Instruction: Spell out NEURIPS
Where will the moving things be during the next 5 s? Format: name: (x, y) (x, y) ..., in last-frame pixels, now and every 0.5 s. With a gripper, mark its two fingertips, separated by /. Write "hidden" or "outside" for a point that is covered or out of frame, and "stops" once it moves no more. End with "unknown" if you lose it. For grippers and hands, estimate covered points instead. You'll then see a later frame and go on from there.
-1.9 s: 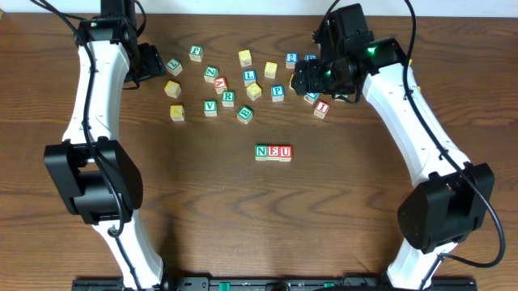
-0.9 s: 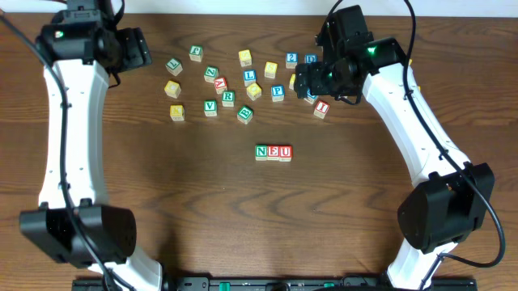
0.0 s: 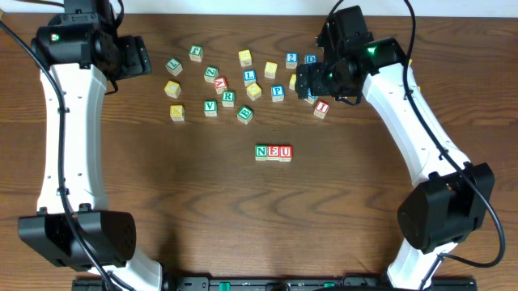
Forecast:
robot's left gripper: (102, 67)/(141, 60) (102, 67)/(141, 60) (102, 66)/(141, 59) (101, 61)/(141, 53) (102, 60)/(141, 52) (118, 60)/(155, 53) (161, 66)/(196, 62) (209, 84)/(239, 81) (212, 87)/(241, 83) (212, 86)/(241, 82) (215, 91)/(242, 88)
robot's right gripper: (297, 87)/(336, 86) (297, 86)/(335, 85) (297, 85)/(334, 84) (300, 70)/(336, 70) (306, 61)/(342, 63) (308, 61)/(345, 63) (310, 62)/(346, 64) (343, 61)/(382, 68) (351, 62)/(390, 71) stops

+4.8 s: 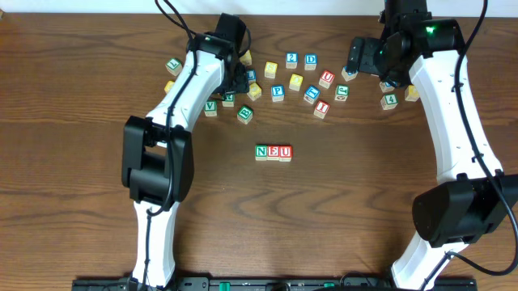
green R block: (228, 99) (228, 99) (228, 99) (228, 99) (230, 97) (242, 98) (298, 117) (307, 139) hidden hidden (307, 145)
robot's left gripper: (214, 91)/(242, 88) (219, 92)/(241, 90) (222, 96)/(242, 94) (226, 97)/(240, 96) (227, 99)/(238, 98) (235, 84)/(247, 83) (297, 113)/(310, 114) (308, 140)/(320, 141) (305, 147)/(322, 147) (307, 146)/(326, 147) (267, 90)/(292, 90)
robot's right gripper: (351, 63)/(391, 72) (351, 65)/(391, 73) (351, 65)/(391, 74) (351, 65)/(391, 74) (351, 65)/(391, 74) (352, 64)/(393, 73) (380, 55)/(422, 68) (421, 61)/(460, 81) (419, 63)/(458, 84) (418, 65)/(458, 85) (402, 70)/(439, 88)

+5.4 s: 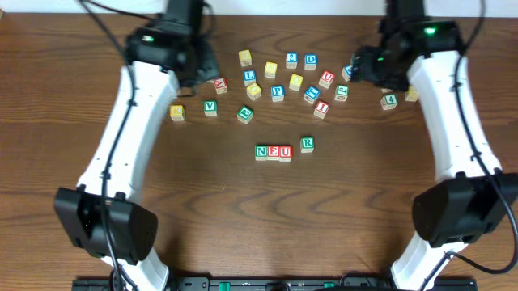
robot's left gripper: (182, 75)/(206, 68) (143, 73)/(165, 63) (124, 74)/(147, 63) stops
robot's right gripper: (348, 76)/(378, 82) (303, 95)/(313, 95) (305, 110)/(305, 110) (307, 127)/(307, 127) (309, 139)/(309, 139) (302, 142)/(302, 142) (315, 134)/(315, 134) (322, 156)/(322, 156) (316, 156)/(316, 156) (315, 154)/(315, 154) (311, 153)/(311, 153)

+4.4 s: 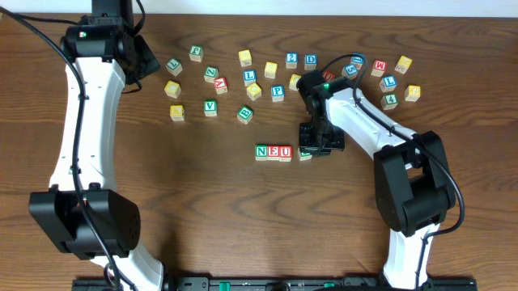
green R block: (305, 152) (302, 152) (298, 153) stops
robot's right gripper: (316, 155)/(316, 155) (313, 151)/(313, 151) (307, 154)/(307, 154) (303, 153)/(303, 153) (302, 133)/(303, 133) (300, 109)/(304, 109) (298, 106)/(304, 106) (296, 104)/(304, 104) (295, 104)/(303, 104) (293, 108)/(300, 108) (294, 108)/(300, 108)

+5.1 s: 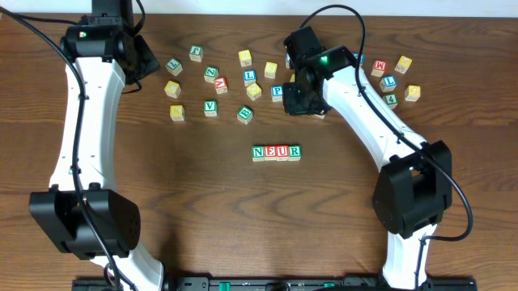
robot's left gripper: (125, 75)/(147, 63) (125, 75)/(147, 63) (125, 75)/(147, 63) (125, 75)/(147, 63) (125, 75)/(147, 63) (125, 74)/(147, 62) (127, 73)/(150, 62) (127, 74)/(150, 62) (127, 74)/(150, 62) (123, 76)/(154, 60) (119, 78)/(157, 58)
robot's right gripper: (294, 109)/(301, 108) (294, 108)/(301, 107) (290, 104)/(304, 104) (288, 96)/(304, 96) (284, 78)/(301, 78) (289, 63)/(308, 64) (277, 54)/(297, 54) (285, 70)/(303, 71) (320, 89)/(339, 95) (319, 99)/(334, 103) (316, 100)/(331, 104)

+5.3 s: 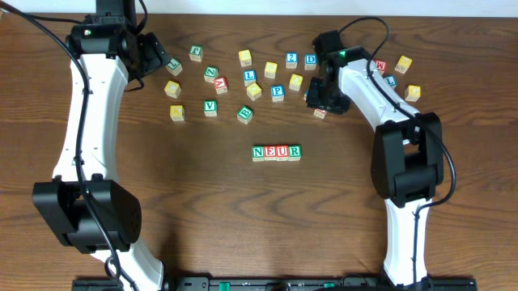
red I block: (321, 109) (321, 110) (323, 120) (316, 140) (311, 147) (310, 151) (310, 152) (309, 146) (309, 142) (311, 147) (313, 150)
robot's right gripper: (315, 105)/(329, 109) (317, 106)/(326, 107) (319, 117)/(327, 117) (313, 137)/(320, 136) (305, 147)/(312, 146) (306, 149)/(313, 148) (304, 149)/(314, 148) (306, 148)/(312, 147) (311, 131)/(320, 130) (315, 139)/(323, 139) (307, 147)/(315, 147)

